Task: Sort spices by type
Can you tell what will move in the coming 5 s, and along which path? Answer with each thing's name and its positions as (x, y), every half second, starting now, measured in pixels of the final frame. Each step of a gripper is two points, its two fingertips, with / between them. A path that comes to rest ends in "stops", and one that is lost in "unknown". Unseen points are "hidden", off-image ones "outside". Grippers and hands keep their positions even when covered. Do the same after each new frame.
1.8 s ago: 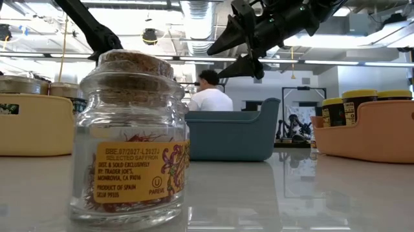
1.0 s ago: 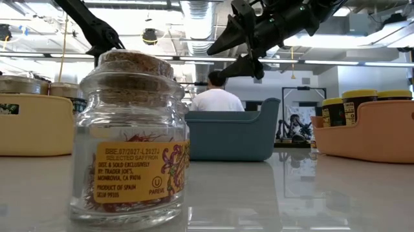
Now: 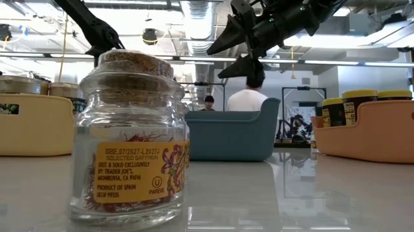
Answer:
robot's left gripper: (101, 129)/(114, 128) (105, 129)/(120, 128) (111, 128)/(122, 128) (110, 130)/(119, 130) (111, 132)/(121, 132) (110, 132)/(118, 132) (109, 121)/(117, 121) (118, 104)/(124, 102) (164, 76)/(171, 72) (201, 100)/(207, 98) (199, 131)/(207, 131)
robot's right gripper: (208, 53)/(218, 76) (208, 53)/(218, 76) (208, 53)/(218, 76) (208, 53)/(218, 76) (208, 53)/(218, 76) (207, 53)/(219, 77) (219, 53)/(233, 79) (258, 79)/(278, 97) (289, 73)/(307, 86) (293, 79)/(311, 89) (293, 79)/(311, 89)

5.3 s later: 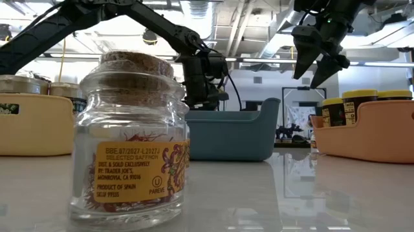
robot's left gripper: (198, 131)/(206, 131) (202, 130)/(213, 129) (199, 117)/(213, 114) (186, 77)/(195, 73) (182, 74)/(189, 69) (154, 53)/(160, 47) (149, 55)/(154, 49) stops
robot's right gripper: (294, 79)/(310, 88) (294, 79)/(310, 88) (294, 80)/(309, 88) (291, 101)/(309, 102) (302, 109)/(324, 109) (307, 127)/(331, 125) (308, 139)/(329, 138) (313, 139)/(324, 138) (321, 134)/(326, 134) (319, 135)/(330, 133) (305, 134)/(325, 133)

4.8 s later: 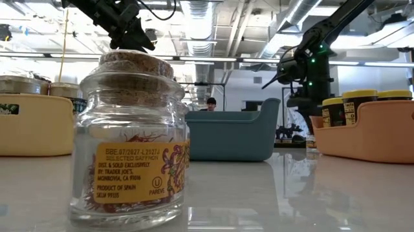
small glass saffron jar: (312, 140) (312, 140) (312, 140) (307, 130) (276, 88) (232, 78) hidden hidden hidden hidden hidden
robot's left gripper: (149, 56)/(154, 50) (148, 56)/(154, 49) (147, 57)/(153, 51) (147, 57)/(153, 51) (147, 54)/(152, 48) (134, 42)/(139, 35) (131, 38)/(136, 30) (131, 40)/(136, 32) (131, 42)/(135, 33) (134, 40)/(137, 27) (131, 54)/(141, 45)
robot's right gripper: (313, 135)/(331, 133) (305, 140)/(326, 138) (306, 146)/(320, 144) (307, 142)/(318, 141) (266, 87)/(276, 89) (221, 93)/(231, 95) (219, 135)/(229, 135) (214, 134)/(229, 134) (221, 107)/(236, 108) (241, 81)/(255, 87) (280, 66)/(292, 77)

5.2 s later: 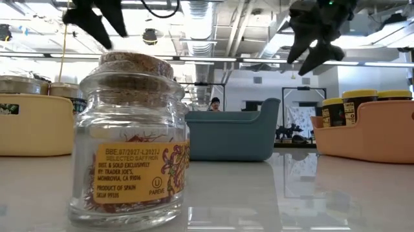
black-capped spice bottle with green label: hidden hidden hidden hidden hidden hidden hidden hidden hidden (154, 28) (159, 52)
robot's left gripper: (113, 49)/(126, 39) (30, 19)/outside (24, 13)/outside (17, 22)/outside outside outside outside outside outside (119, 8)/outside (166, 70)/(169, 63)

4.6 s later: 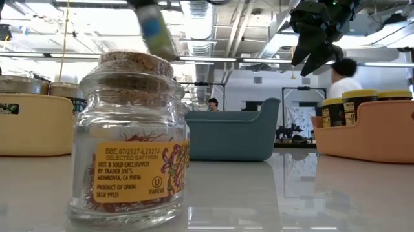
black-capped spice bottle with green label: (154, 28) (160, 58) (167, 88) (173, 117) stops
robot's left gripper: (140, 20)/(144, 8) (167, 81)/(169, 75) (163, 104)/(168, 98) (165, 102)/(174, 96) (169, 103)/(180, 96) (199, 66)/(212, 56) (174, 35)/(180, 24) (119, 50)/(122, 31) (98, 25)/outside (101, 21)/outside (101, 21)/outside
robot's right gripper: (292, 65)/(301, 76) (291, 65)/(301, 76) (291, 65)/(301, 76) (291, 65)/(301, 76) (291, 65)/(301, 76) (291, 65)/(302, 76) (282, 16)/(288, 39) (314, 9)/(327, 25) outside outside outside

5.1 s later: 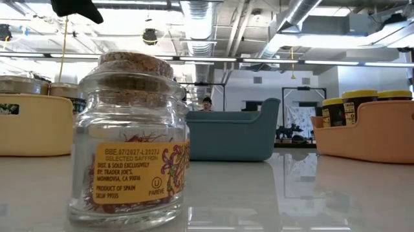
black-capped spice bottle with yellow label: hidden hidden hidden (293, 17) (226, 61) (222, 101) (218, 108) (222, 118) stops
robot's left gripper: (101, 21)/outside (103, 22)/outside (99, 28)/(90, 0) (97, 30)/(87, 5) (97, 30)/(86, 5) (98, 30)/(87, 5) (97, 30)/(87, 5) (97, 30)/(86, 5) (98, 30)/(85, 5) (98, 30)/(88, 3) (100, 51)/(106, 27)
robot's right gripper: outside outside outside outside/(308, 1) (232, 46)/(247, 56) (219, 89)/(237, 94) (210, 89)/(231, 94) (216, 105)/(238, 108) (207, 96)/(241, 103) (217, 13)/(251, 36) (314, 19)/(341, 31)

